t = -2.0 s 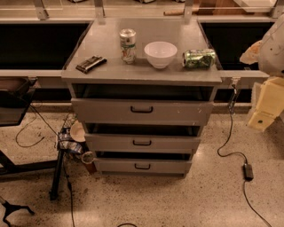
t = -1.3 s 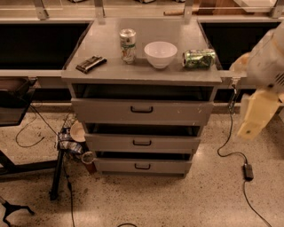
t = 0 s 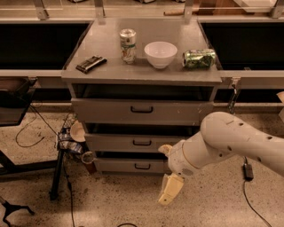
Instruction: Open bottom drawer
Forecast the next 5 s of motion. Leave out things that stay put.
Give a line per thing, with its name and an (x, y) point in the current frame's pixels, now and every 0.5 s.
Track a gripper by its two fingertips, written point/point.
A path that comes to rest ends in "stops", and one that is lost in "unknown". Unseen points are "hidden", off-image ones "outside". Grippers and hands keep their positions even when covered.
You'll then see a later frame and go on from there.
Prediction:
robot gripper with yellow fingers: (160, 149)/(163, 203) (152, 151)/(153, 202) (150, 157)/(145, 202) (150, 163)/(139, 203) (148, 166)/(136, 204) (146, 167)/(134, 205) (139, 168)/(130, 205) (138, 166)/(129, 202) (136, 165)/(129, 199) (135, 164)/(129, 197) (134, 164)/(129, 196)

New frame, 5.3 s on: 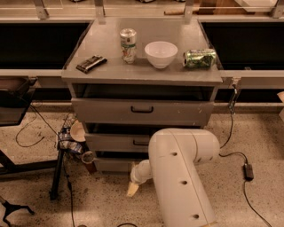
robot gripper with yellow fingers: (134, 164)/(129, 196) (136, 164)/(132, 194) (138, 163)/(134, 193) (139, 163)/(137, 193) (142, 164)/(140, 194) (143, 165)/(140, 196) (143, 166)/(141, 197) (144, 167)/(144, 199) (144, 170)/(146, 201) (144, 172)/(146, 203) (144, 173)/(146, 205)

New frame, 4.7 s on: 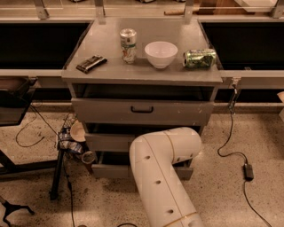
grey drawer with black handle: (142, 167) (142, 168) (142, 169) (142, 170) (142, 170) (142, 171) (142, 171) stops
robot gripper with yellow fingers: (144, 172)/(146, 204) (144, 174)/(146, 206) (144, 177)/(146, 209) (144, 179)/(147, 211) (144, 179)/(147, 211) (144, 180)/(147, 212) (144, 181)/(147, 213) (144, 181)/(147, 214) (144, 182)/(147, 215) (144, 183)/(147, 215) (144, 185)/(147, 217)

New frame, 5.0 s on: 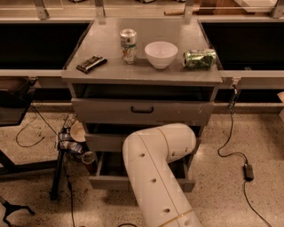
grey drawer with black handle: (142, 173) (142, 174) (142, 176) (142, 177) (142, 178) stops
robot gripper with yellow fingers: (144, 185)/(147, 217) (144, 188)/(148, 219) (144, 192)/(148, 223) (144, 194)/(148, 225) (144, 196)/(148, 225) (143, 197)/(147, 225) (143, 197)/(147, 225) (143, 198)/(147, 225) (144, 199)/(147, 225) stops

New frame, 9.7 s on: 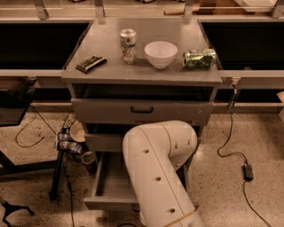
robot gripper with yellow fingers: (146, 206)/(150, 225) (145, 205)/(149, 225) (145, 204)/(148, 225) (146, 201)/(147, 225) (152, 204)/(154, 225) (157, 206)/(159, 225) (155, 201)/(156, 225) (148, 194)/(150, 225) (134, 185)/(134, 221) (126, 179)/(125, 216) (130, 180)/(127, 217)

